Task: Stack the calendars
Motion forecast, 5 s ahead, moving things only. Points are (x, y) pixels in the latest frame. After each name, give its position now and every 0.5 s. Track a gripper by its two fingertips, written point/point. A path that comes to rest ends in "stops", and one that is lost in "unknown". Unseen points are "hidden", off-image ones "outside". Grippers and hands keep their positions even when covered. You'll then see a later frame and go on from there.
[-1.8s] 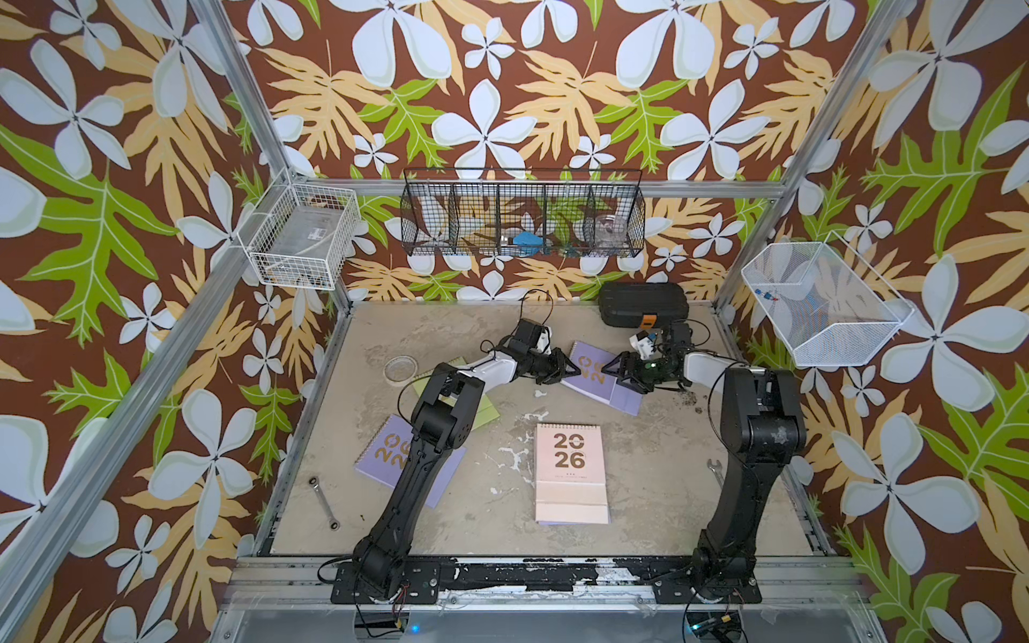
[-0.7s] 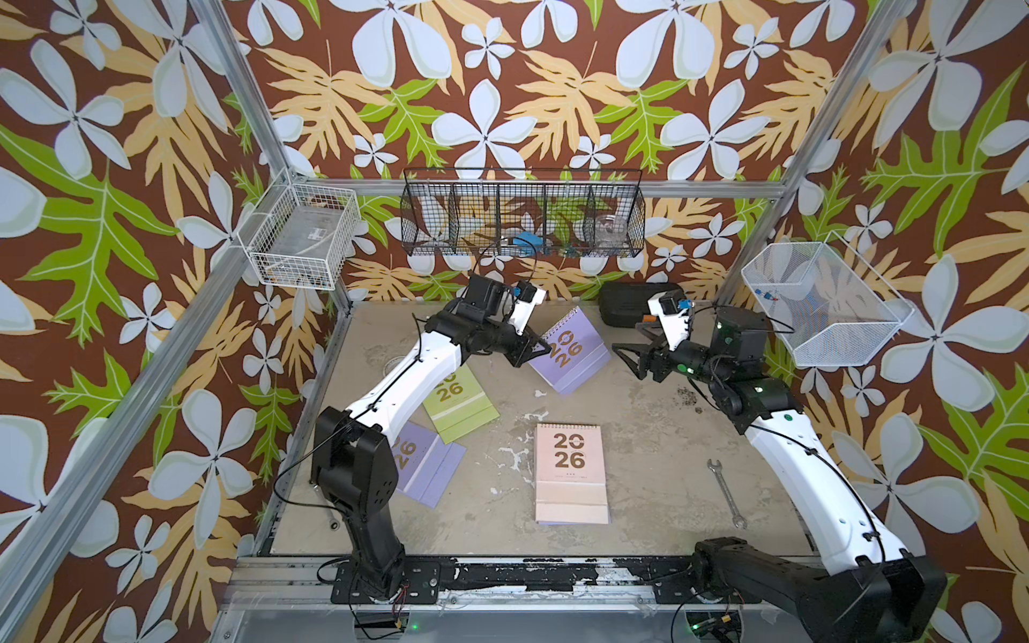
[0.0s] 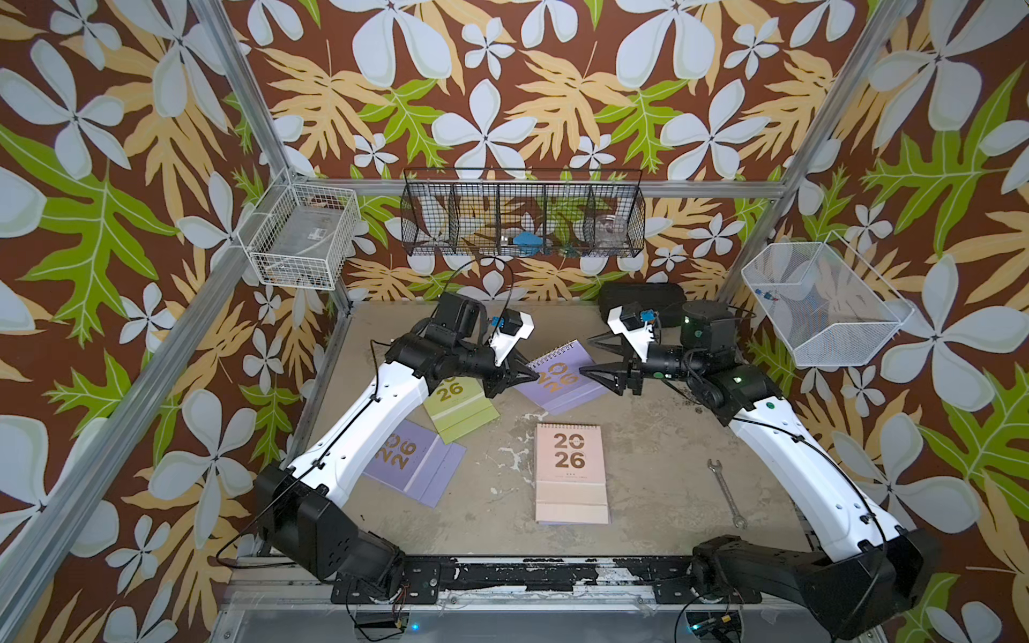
purple 2026 calendar: (563, 379) (566, 391) (572, 413) (580, 445) (580, 467) stops
robot's left gripper: (537, 371)/(538, 376) (535, 379)/(536, 384) (525, 364)/(534, 391) (498, 382)/(514, 389) (490, 420)/(504, 417) (502, 441)/(516, 438) (510, 448)/(523, 445) (515, 453)/(528, 450) stops
robot's right gripper: (580, 369)/(587, 343) (568, 370)/(569, 365) (577, 386)/(579, 382) (593, 413)/(595, 413) (597, 428)/(599, 429) (596, 429)/(597, 431) (593, 429)/(594, 430) (592, 430)/(593, 433) (591, 429)/(596, 434) (592, 430)/(601, 438) (600, 423)/(616, 432)

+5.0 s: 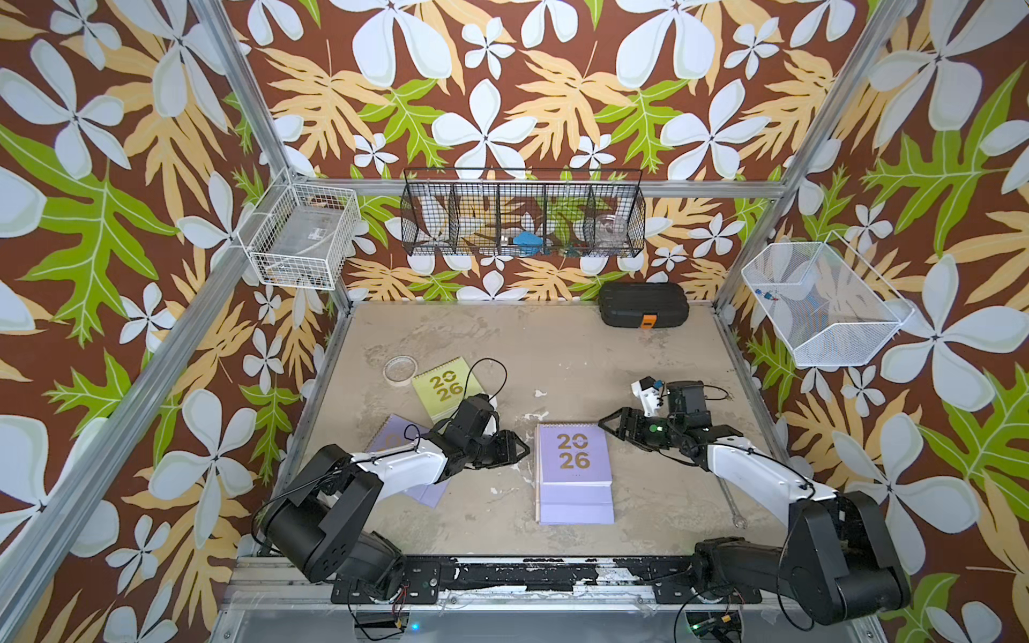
green 2026 calendar: (455, 400) (455, 400) (455, 400) (455, 400) (455, 400) (455, 400) (457, 400) (463, 395) (456, 388) (459, 388) (467, 378)
robot's left gripper: (516, 454)/(529, 451) (520, 459)/(533, 456) (521, 460)/(534, 457) (515, 442)/(528, 440) (444, 403)/(457, 395) (418, 402)/(434, 387) (422, 398)/(438, 384) (435, 394)/(449, 381) (438, 392)/(451, 379) (445, 389)/(449, 384) (449, 370)/(450, 367)
robot's right gripper: (600, 423)/(616, 432) (613, 449)/(639, 454) (607, 453)/(632, 457) (612, 432)/(638, 436) (570, 394)/(594, 396) (510, 373)/(531, 376) (486, 377)/(506, 382) (476, 381)/(495, 390) (469, 368)/(481, 378) (477, 370)/(488, 382) (499, 353)/(510, 366)

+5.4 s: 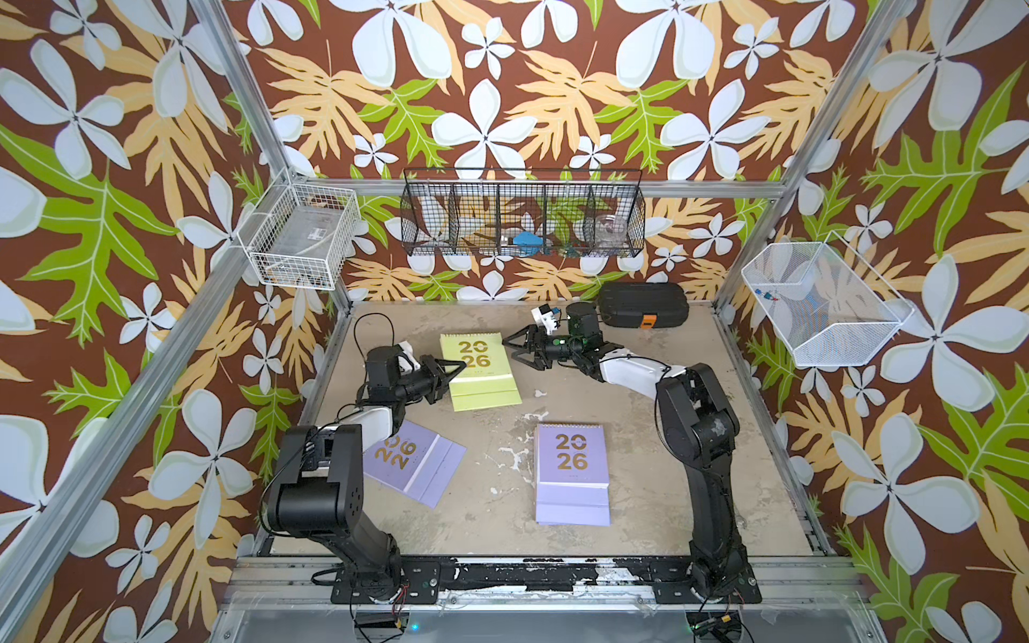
green 2026 calendar: (481, 371) (493, 374) (514, 392) (558, 439) (576, 464) (576, 468) stops
robot's left gripper: (463, 367)/(464, 364) (474, 367)/(474, 364) (474, 380)/(476, 365) (497, 420)/(502, 406) (504, 440)/(510, 426) (505, 442)/(512, 429) (505, 441)/(512, 428) (506, 440)/(513, 427) (506, 438)/(514, 424) (461, 412)/(471, 399) (401, 423)/(402, 422)
robot's right gripper: (503, 342)/(511, 355) (508, 343)/(510, 346) (538, 353)/(538, 356) (596, 412)/(596, 414) (602, 433)/(603, 435) (600, 435)/(601, 437) (599, 437)/(601, 439) (600, 436)/(604, 442) (599, 433)/(607, 443) (599, 405)/(617, 414) (543, 375)/(568, 377)

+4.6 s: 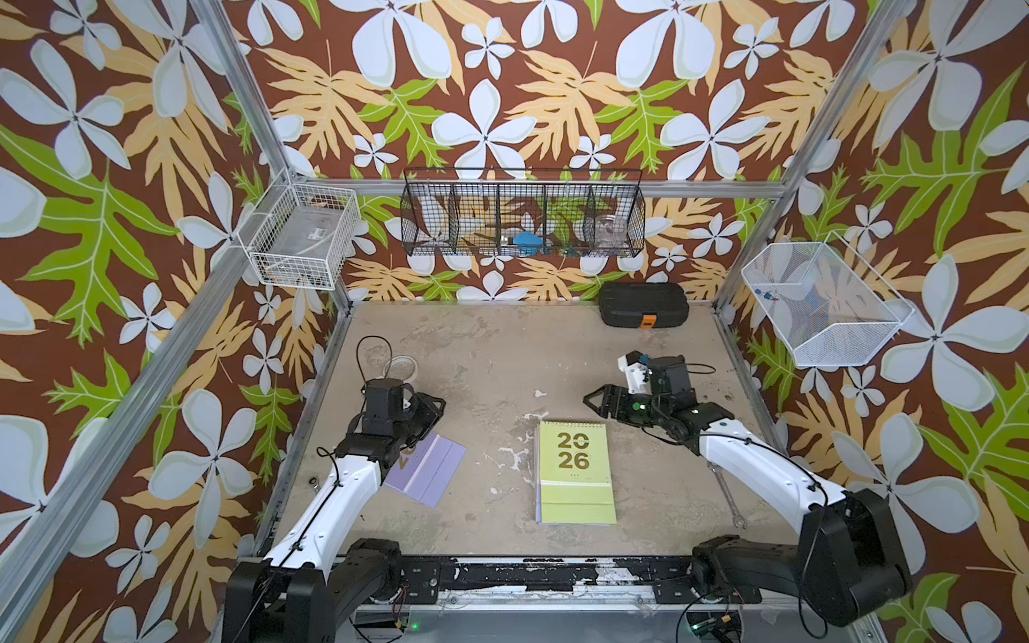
purple 2026 calendar: (410, 460) (410, 460) (410, 460) (410, 460) (411, 459) (430, 452) (445, 448) (448, 448) (449, 444) (449, 438) (455, 429)
robot's left gripper: (436, 413)/(445, 402) (390, 432)/(391, 430) (372, 456)/(373, 453) (374, 485)/(378, 467) (372, 486)/(381, 456) (397, 447)/(407, 421) (406, 445)/(417, 423) (412, 446)/(423, 425) (417, 445)/(427, 423) stops
robot's right gripper: (585, 399)/(605, 406) (528, 371)/(554, 371) (480, 384)/(506, 381) (473, 389)/(499, 386) (471, 390)/(496, 388) (465, 402)/(489, 403) (467, 417)/(492, 421) (451, 423)/(473, 431) (450, 409)/(463, 417) (458, 407)/(463, 409) (463, 408)/(465, 409)

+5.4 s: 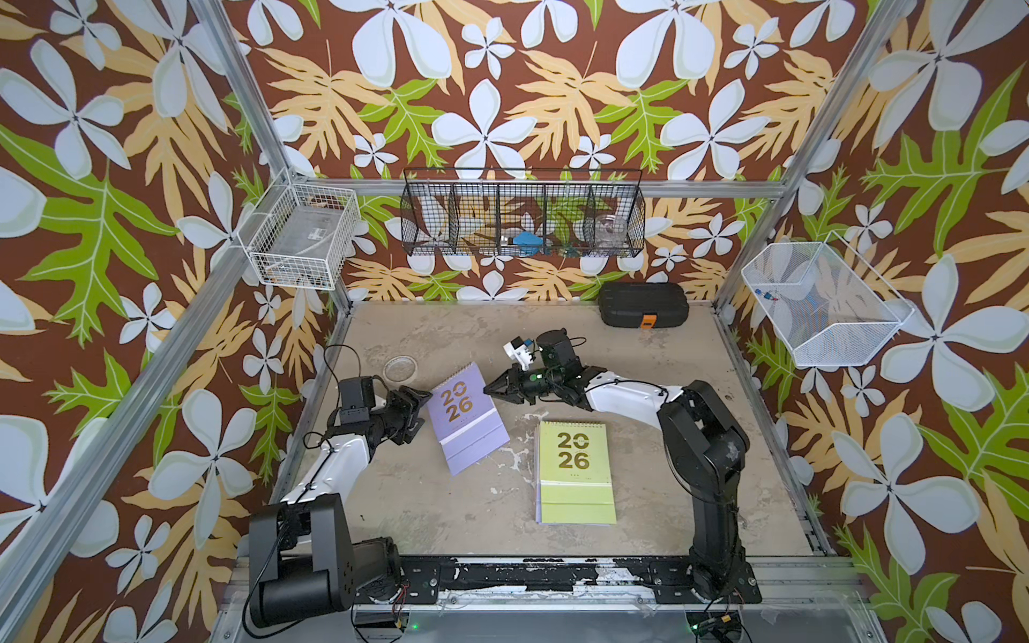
purple 2026 calendar: (465, 418) (516, 403) (566, 436) (573, 460) (574, 467) stops
robot's left gripper: (424, 419)/(431, 394) (445, 400)/(451, 377) (480, 415)/(489, 393) (483, 426)/(491, 405) (482, 428)/(491, 406) (483, 433)/(492, 411) (496, 449)/(508, 427) (495, 450)/(507, 428) (464, 415)/(476, 386) (393, 392)/(424, 377) (376, 404)/(414, 395)
robot's right gripper: (484, 391)/(486, 392) (541, 381)/(542, 383) (594, 417)/(595, 418) (602, 441)/(603, 443) (603, 448)/(604, 450) (604, 452)/(605, 454) (605, 454)/(606, 456) (606, 455)/(610, 460) (613, 412)/(635, 427) (644, 383)/(679, 393) (670, 399)/(711, 410)

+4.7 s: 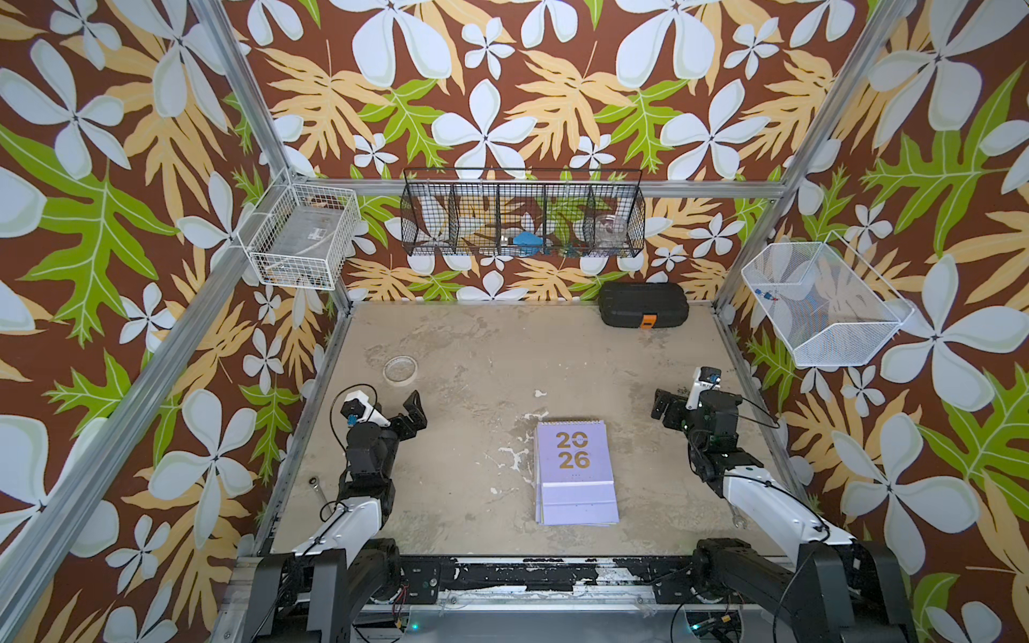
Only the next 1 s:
robot's right gripper: (658, 391)/(697, 401) (674, 400)/(716, 412) (661, 389)/(704, 395)

